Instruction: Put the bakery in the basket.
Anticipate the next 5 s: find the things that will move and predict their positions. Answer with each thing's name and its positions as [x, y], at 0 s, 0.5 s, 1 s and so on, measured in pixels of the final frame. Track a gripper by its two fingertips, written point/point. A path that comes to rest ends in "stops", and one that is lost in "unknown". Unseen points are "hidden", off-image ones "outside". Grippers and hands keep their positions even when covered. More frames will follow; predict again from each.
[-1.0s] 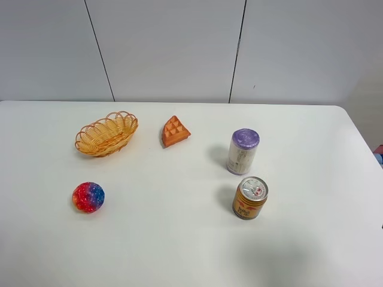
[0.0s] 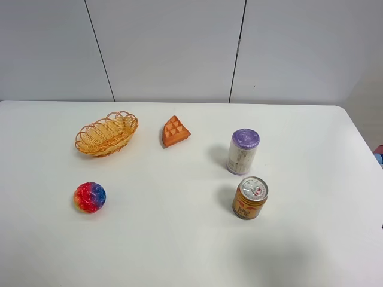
orange waffle wedge: [175, 132] [175, 132] [175, 132] [175, 132] [175, 132] [175, 132] [173, 132] [162, 101] [127, 98] [105, 125] [108, 131]
black robot gripper: outside outside [157, 90]/[169, 83] [182, 120]/[192, 116] [182, 131]/[193, 127] [176, 137]/[185, 132] [178, 138]/[187, 132] [171, 110]/[180, 104] [136, 106]/[146, 98] [103, 125]/[120, 124] [76, 103]/[113, 107]

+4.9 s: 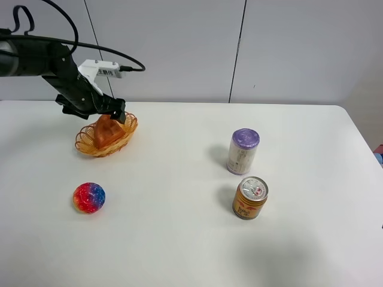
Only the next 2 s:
black robot gripper: [85, 118]/[123, 122] [31, 28]/[60, 31] outside outside outside

